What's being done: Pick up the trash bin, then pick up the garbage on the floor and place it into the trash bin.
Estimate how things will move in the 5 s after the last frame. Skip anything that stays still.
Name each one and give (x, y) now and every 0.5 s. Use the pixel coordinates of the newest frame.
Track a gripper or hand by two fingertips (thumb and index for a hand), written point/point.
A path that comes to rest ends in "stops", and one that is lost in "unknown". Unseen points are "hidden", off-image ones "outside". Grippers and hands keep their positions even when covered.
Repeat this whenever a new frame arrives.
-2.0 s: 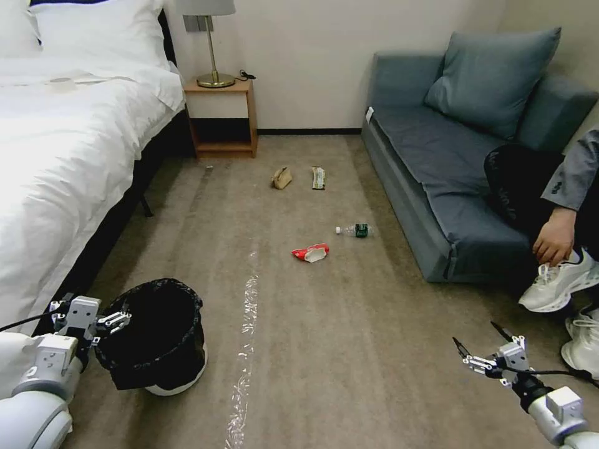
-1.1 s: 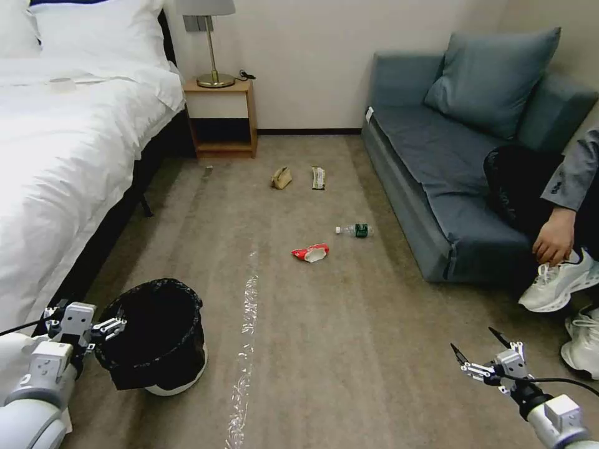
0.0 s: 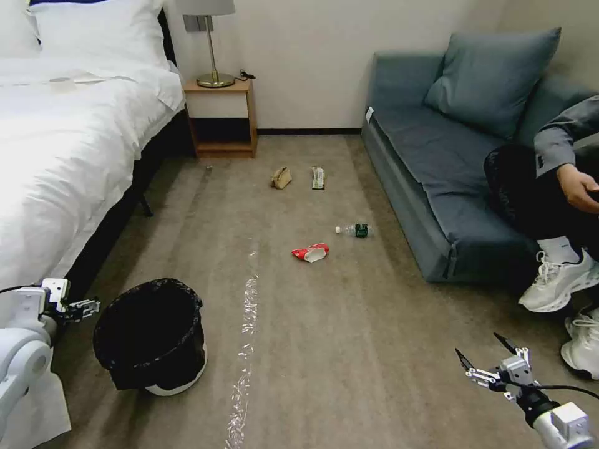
trash bin with black liner: (152, 337) (152, 337) (152, 337) (153, 335) (158, 331) (162, 326) (162, 321) (148, 315) (135, 306) (137, 292) (139, 285)
blue paper cup with white lid: hidden (584, 195) (582, 199) (579, 204) (574, 209) (569, 213) (566, 216) stops
human hand on the left: (597, 188)/(598, 208) (573, 199)/(585, 219) (565, 208)/(579, 224) (560, 216)/(575, 228) (555, 222)/(567, 232) (550, 227)/(560, 237) (547, 231)/(555, 239) stops
human hand on the right: outside (595, 191)/(577, 199) (595, 193)/(581, 202) (591, 194)/(582, 205) (584, 194)/(577, 205) (577, 193)/(571, 206) (572, 193)/(567, 206) (571, 195)/(566, 207) stops
robot's left gripper: (49, 300)/(96, 301) (80, 299)/(121, 299) (75, 309)/(115, 307) (87, 312)/(125, 311) (107, 310)/(128, 310) (116, 312)/(120, 313) (114, 310)/(118, 310) (113, 295)/(117, 296) (106, 267)/(109, 267) (105, 256)/(108, 256) (105, 253)/(108, 254)
robot's right gripper: (497, 337)/(458, 352) (488, 332)/(450, 347) (469, 323)/(434, 336) (455, 319)/(422, 332) (454, 318)/(421, 330) (454, 318)/(421, 330) (454, 319)/(421, 330) (463, 316)/(429, 325) (472, 305)/(437, 310) (466, 302)/(432, 307) (467, 303)/(432, 308)

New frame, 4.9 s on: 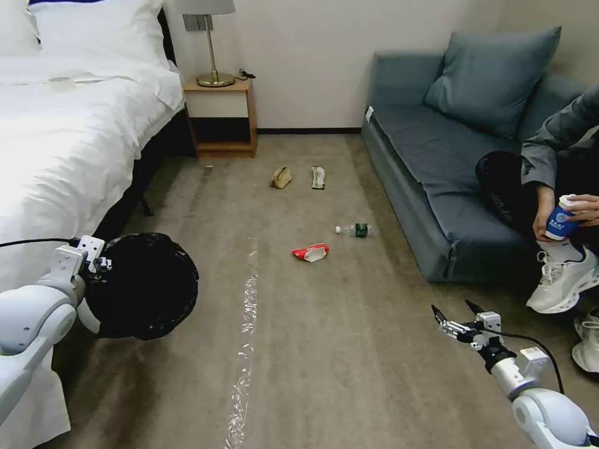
trash bin with black liner: (139, 286) (138, 282) (138, 281) (138, 281) (137, 280) (141, 281) (144, 282) (145, 280) (149, 279) stops
red and white wrapper: (311, 253) (311, 253) (311, 256) (311, 263) (312, 271) (313, 280) (314, 290) (316, 301) (317, 316) (318, 337) (320, 360)
clear plastic bottle with green label: (356, 230) (356, 230) (356, 232) (357, 239) (359, 246) (361, 253) (364, 261) (367, 270) (370, 283) (375, 301) (381, 320)
blue paper cup with white lid: (564, 217) (564, 217) (567, 221) (579, 232) (589, 244) (597, 259) hidden hidden hidden hidden hidden
human hand on the left: (546, 231)/(553, 240) (546, 231)/(553, 240) (548, 236)/(556, 246) (557, 247)/(567, 257) (568, 259)/(578, 268) (578, 271)/(589, 281) (592, 283)/(597, 294) outside outside outside outside
human hand on the right: (569, 198)/(565, 209) (569, 198)/(565, 209) (573, 201)/(570, 212) (584, 212)/(580, 223) outside outside outside outside outside outside outside
robot's left gripper: (105, 254)/(107, 254) (102, 249)/(105, 250) (101, 249)/(104, 250) (101, 250)/(104, 250) (100, 248)/(103, 249) (106, 250)/(109, 251) (109, 249)/(112, 250) (109, 249)/(112, 249) (113, 248)/(115, 248) stops
robot's right gripper: (468, 303)/(434, 308) (463, 303)/(429, 309) (461, 305)/(428, 311) (460, 307)/(427, 314) (457, 307)/(425, 313) (451, 308)/(419, 315) (439, 304)/(408, 312) (430, 305)/(400, 314) (423, 301)/(394, 311) (421, 299)/(392, 308) (413, 300)/(385, 309)

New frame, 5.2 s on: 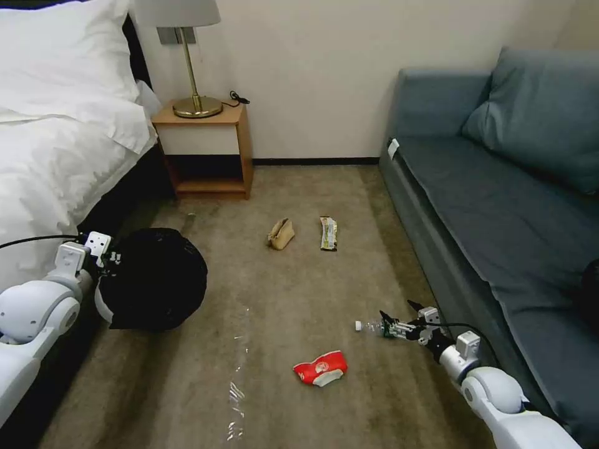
trash bin with black liner: (152, 280) (159, 283) (166, 286) (169, 286) (172, 285) (176, 285) (177, 285) (179, 286) (181, 286) (192, 285) (205, 282)
red and white wrapper: (321, 369) (321, 369) (321, 369) (321, 369) (320, 368) (313, 365) (309, 360) (308, 359) (309, 359) (329, 311) (336, 268)
robot's left gripper: (117, 249)/(119, 249) (124, 250)/(127, 251) (135, 254)/(137, 255) (139, 254)/(141, 255) (140, 250)/(142, 251) (145, 251)/(147, 252) (147, 252)/(149, 253) (148, 251)/(150, 251) (151, 252)/(153, 253) (157, 253)/(159, 254) (178, 249)/(180, 250)
robot's right gripper: (409, 303)/(381, 313) (392, 313)/(368, 332) (381, 354)/(364, 384) (365, 351)/(351, 383) (341, 356)/(328, 388) (328, 355)/(315, 385) (310, 350)/(301, 369) (308, 363)/(306, 366) (308, 363)/(308, 363) (328, 331)/(328, 331) (344, 268)/(344, 268)

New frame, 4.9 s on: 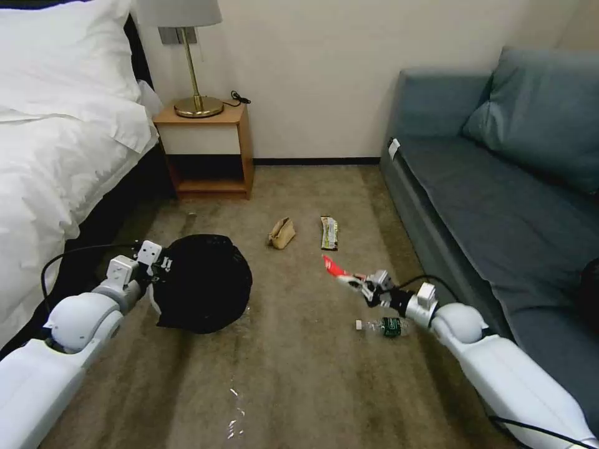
trash bin with black liner: (201, 283) (221, 279) (224, 276) (225, 275) (230, 276) (227, 278) (224, 282) (226, 282) (228, 281) (218, 275) (219, 273)
red and white wrapper: (344, 273) (300, 246) (247, 248) (234, 259) (233, 281) (232, 291) (230, 291) (232, 293) (236, 295) (225, 289) (226, 286)
robot's left gripper: (174, 250)/(176, 251) (194, 248)/(196, 248) (192, 245)/(194, 246) (193, 245)/(195, 246) (200, 246)/(202, 247) (198, 249)/(200, 249) (195, 252)/(197, 252) (190, 253)/(192, 254) (197, 251)/(199, 252) (191, 245)/(192, 246) (189, 243)/(191, 243)
robot's right gripper: (344, 274)/(344, 274) (311, 246)/(311, 246) (249, 252)/(249, 252) (238, 262)/(238, 262) (243, 262)/(233, 274) (252, 258)/(231, 283) (242, 251)/(227, 282) (248, 244)/(243, 278) (242, 238)/(242, 272) (281, 200)/(263, 224) (342, 228)/(319, 243)

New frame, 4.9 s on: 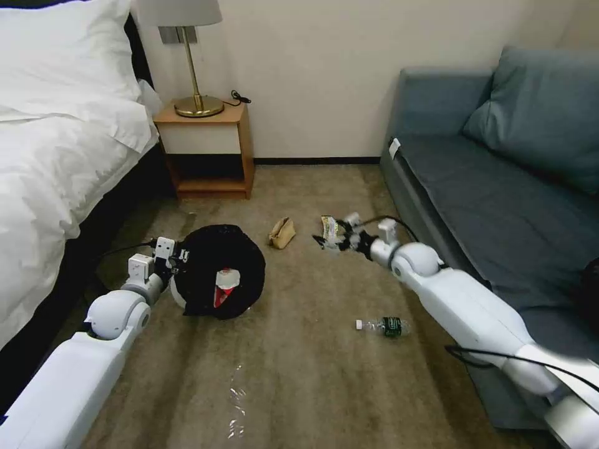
trash bin with black liner: (218, 272) (222, 277) (224, 282) (226, 284) (229, 285) (227, 283) (233, 269) (241, 267) (240, 272) (239, 275) (239, 277)
red and white wrapper: (226, 285) (229, 290) (231, 295) (232, 297) (235, 299) (234, 297) (239, 284) (247, 282) (246, 287) stops
robot's left gripper: (189, 243)/(190, 244) (193, 242)/(195, 243) (197, 255)/(199, 255) (200, 252)/(202, 252) (203, 255)/(204, 256) (195, 255)/(197, 255) (201, 239)/(203, 239) (211, 237)/(213, 238) (208, 243)/(210, 243) (209, 246)/(210, 247) (210, 249)/(212, 250)
robot's right gripper: (330, 213)/(308, 230) (377, 277)/(355, 293) (399, 303)/(383, 325) (402, 309)/(389, 333) (371, 312)/(360, 337) (369, 308)/(357, 332) (375, 312)/(364, 336) (395, 316)/(382, 339) (390, 316)/(376, 337) stops

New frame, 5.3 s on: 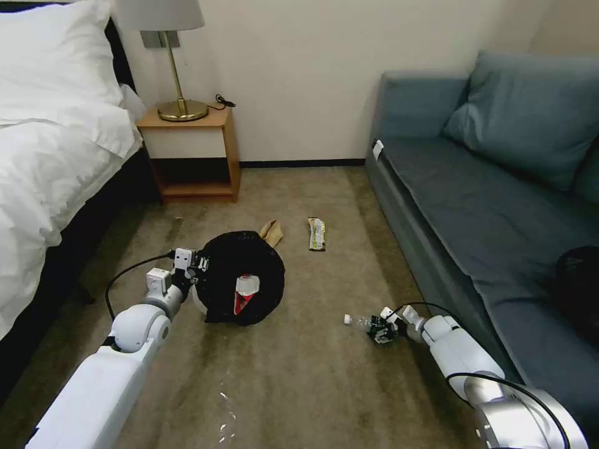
trash bin with black liner: (239, 278) (237, 277) (239, 276) (238, 275) (241, 268) (236, 265) (230, 263) (226, 262) (226, 261) (224, 263) (214, 257)
red and white wrapper: (246, 292) (244, 291) (246, 290) (245, 289) (249, 282) (244, 279) (240, 277) (237, 275) (236, 276) (233, 278) (224, 272)
clear plastic bottle with green label: (372, 325) (367, 320) (377, 315) (387, 301) (382, 263) (329, 247) (275, 231) (237, 228) (221, 242) (211, 271) (201, 273)
robot's left gripper: (209, 251)/(211, 251) (206, 250)/(208, 250) (208, 249)/(210, 249) (209, 248)/(210, 248) (210, 242)/(212, 242) (204, 235)/(205, 235) (194, 237)/(195, 237) (192, 238)/(193, 238) (190, 239)/(192, 239) (189, 241)/(190, 241) (179, 237)/(181, 237)
robot's right gripper: (382, 320)/(369, 337) (374, 320)/(367, 331) (379, 317)/(376, 322) (390, 303)/(387, 308) (384, 265)/(381, 270) (311, 215)/(307, 220) (261, 205)/(257, 212) (232, 240)/(229, 246) (230, 243)/(221, 258) (240, 227)/(221, 254) (279, 200)/(252, 213)

